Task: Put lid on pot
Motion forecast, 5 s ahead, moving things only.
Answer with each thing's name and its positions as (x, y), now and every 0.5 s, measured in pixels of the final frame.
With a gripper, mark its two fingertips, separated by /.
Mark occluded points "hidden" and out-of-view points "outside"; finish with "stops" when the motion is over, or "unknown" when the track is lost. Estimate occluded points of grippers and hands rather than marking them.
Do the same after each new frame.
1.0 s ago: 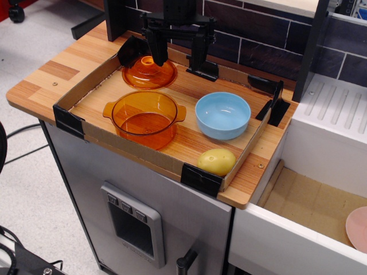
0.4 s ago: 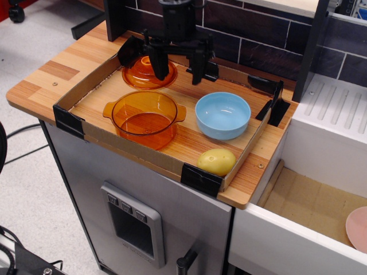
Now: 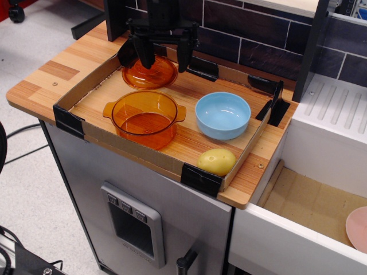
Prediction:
orange transparent lid: (150, 72) (150, 72) (150, 72) (150, 72) (153, 73) (159, 72) (163, 54) (151, 56) (149, 84) (150, 104) (150, 109)
black robot gripper: (148, 68)/(182, 72) (136, 53)/(170, 57) (128, 61)/(162, 65) (134, 68)/(168, 74) (140, 71)/(158, 73) (146, 69)/(162, 70) (149, 49)/(166, 50) (134, 51)/(152, 53) (131, 80)/(149, 84) (135, 102)/(151, 107) (120, 109)/(153, 119)

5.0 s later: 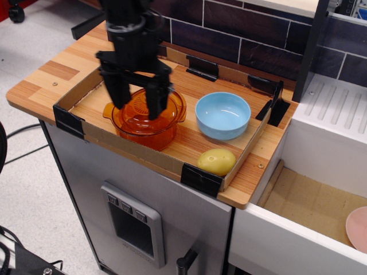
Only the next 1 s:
black robot gripper: (120, 109)/(153, 119) (106, 62)/(142, 66) (100, 36)/(137, 37)

